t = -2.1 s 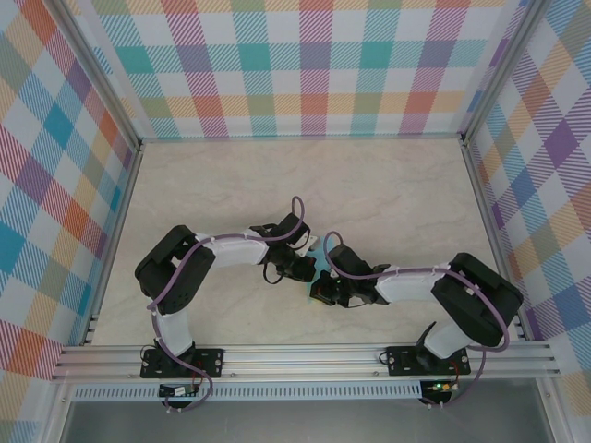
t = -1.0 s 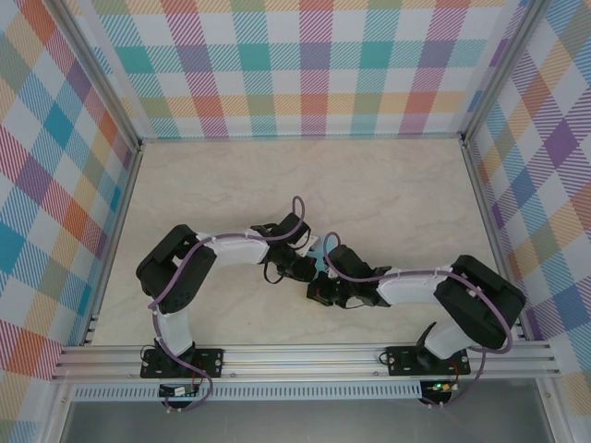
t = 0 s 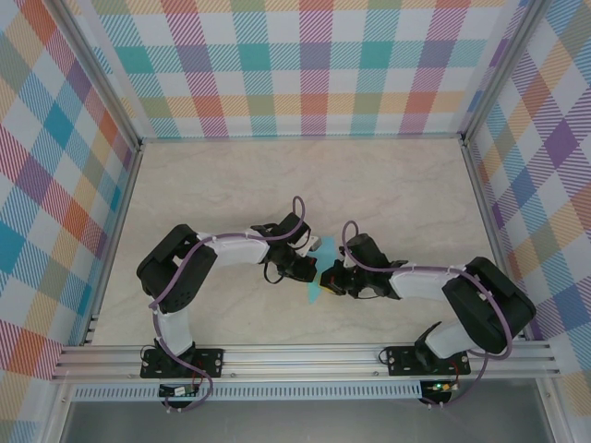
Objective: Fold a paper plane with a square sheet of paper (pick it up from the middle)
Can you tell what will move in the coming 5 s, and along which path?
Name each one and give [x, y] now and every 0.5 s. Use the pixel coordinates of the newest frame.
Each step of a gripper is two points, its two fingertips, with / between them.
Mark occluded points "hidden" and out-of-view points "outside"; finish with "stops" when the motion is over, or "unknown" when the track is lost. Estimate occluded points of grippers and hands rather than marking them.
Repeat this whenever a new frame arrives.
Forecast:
robot's left gripper: [312, 279]/[312, 279] [313, 280]/[313, 280] [313, 280]/[313, 280] [314, 280]/[314, 280] [314, 280]/[314, 280] [314, 280]/[314, 280] [314, 280]/[314, 280] [314, 280]/[314, 280] [314, 280]/[315, 280] [298, 271]/[307, 274] [316, 274]/[317, 274]
robot's right gripper: [319, 284]/[319, 284] [318, 288]/[318, 288] [320, 282]/[320, 282] [322, 278]/[322, 278] [329, 264]/[329, 264] [332, 271]/[332, 271] [333, 260]/[333, 260] [334, 265]/[334, 265] [328, 265]/[328, 265] [328, 271]/[328, 271] [327, 274]/[327, 274]

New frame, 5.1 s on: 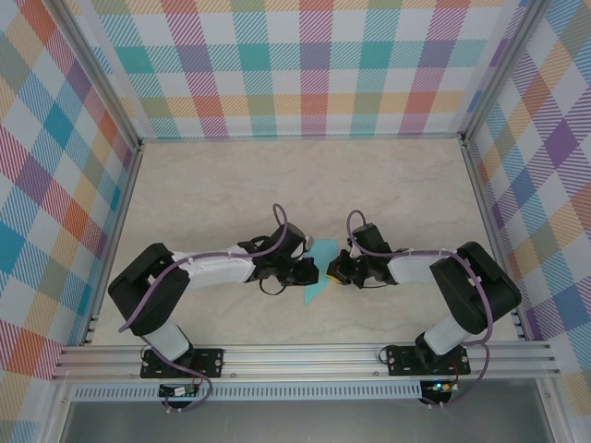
robot's left gripper: [316, 279]/[317, 279] [308, 297]/[311, 297] [316, 292]/[319, 292] [309, 293]/[310, 293] [308, 295]/[310, 295] [316, 287]/[318, 287] [317, 288]/[317, 288] [308, 293]/[308, 293] [313, 294]/[313, 294] [305, 306]/[305, 306] [308, 294]/[308, 294]
robot's right gripper: [327, 274]/[327, 274] [323, 268]/[324, 268] [320, 271]/[320, 271] [319, 282]/[319, 282] stops

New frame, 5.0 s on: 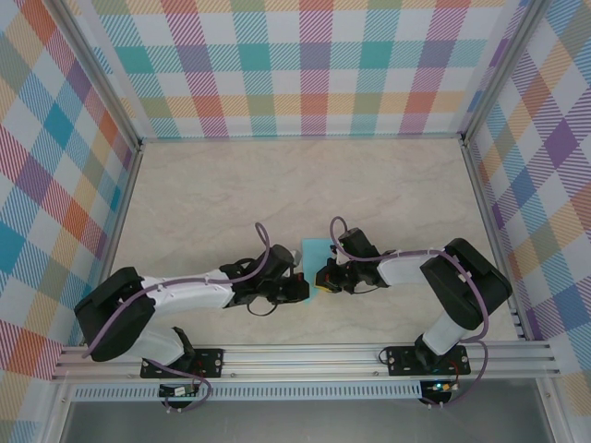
robot's left gripper: [308, 294]/[308, 294] [309, 295]/[309, 295] [305, 295]/[305, 295] [305, 295]/[305, 295] [302, 294]/[303, 294] [307, 274]/[309, 274] [305, 277]/[313, 277] [306, 285]/[323, 289] [303, 285]/[319, 290] [301, 288]/[312, 291] [304, 289]/[310, 291]
robot's right gripper: [315, 285]/[315, 285] [316, 284]/[316, 284] [321, 278]/[321, 278] [336, 262]/[336, 262] [339, 255]/[346, 260] [331, 272]/[339, 278] [321, 255]/[329, 261] [318, 254]/[325, 259] stops

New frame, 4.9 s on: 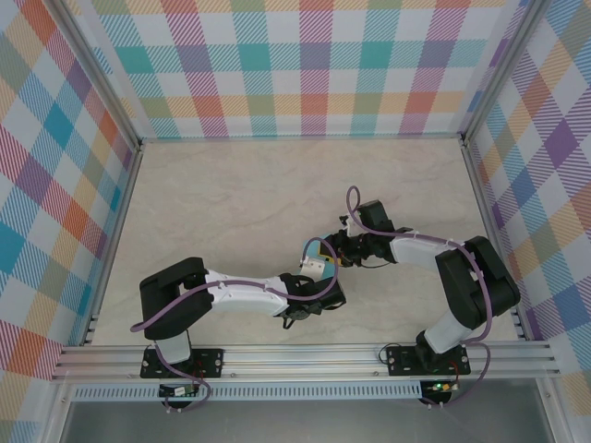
robot's right gripper: [317, 253]/[323, 258] [317, 253]/[323, 258] [318, 254]/[324, 258] [323, 251]/[331, 257] [334, 262]/[342, 267] [327, 270]/[331, 272] [314, 267]/[316, 268] [308, 260]/[310, 261] stops

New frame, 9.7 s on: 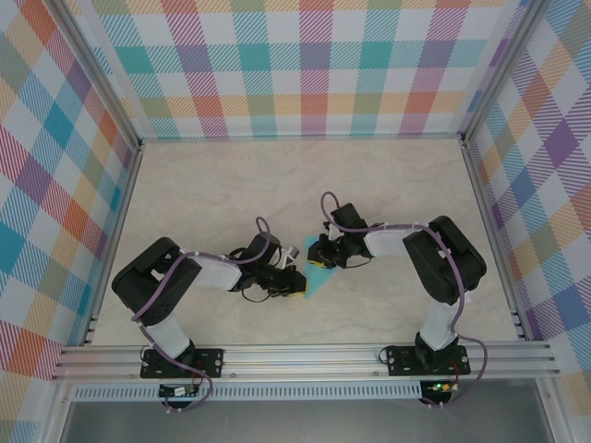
robot's left gripper: [307, 290]/[308, 290] [307, 293]/[307, 293] [307, 295]/[307, 295] [301, 300]/[304, 300] [306, 277]/[309, 276] [313, 278]/[315, 277] [312, 286]/[314, 285] [305, 299]/[308, 298] [306, 286]/[309, 285] [312, 287]/[316, 286] [302, 304]/[306, 303]

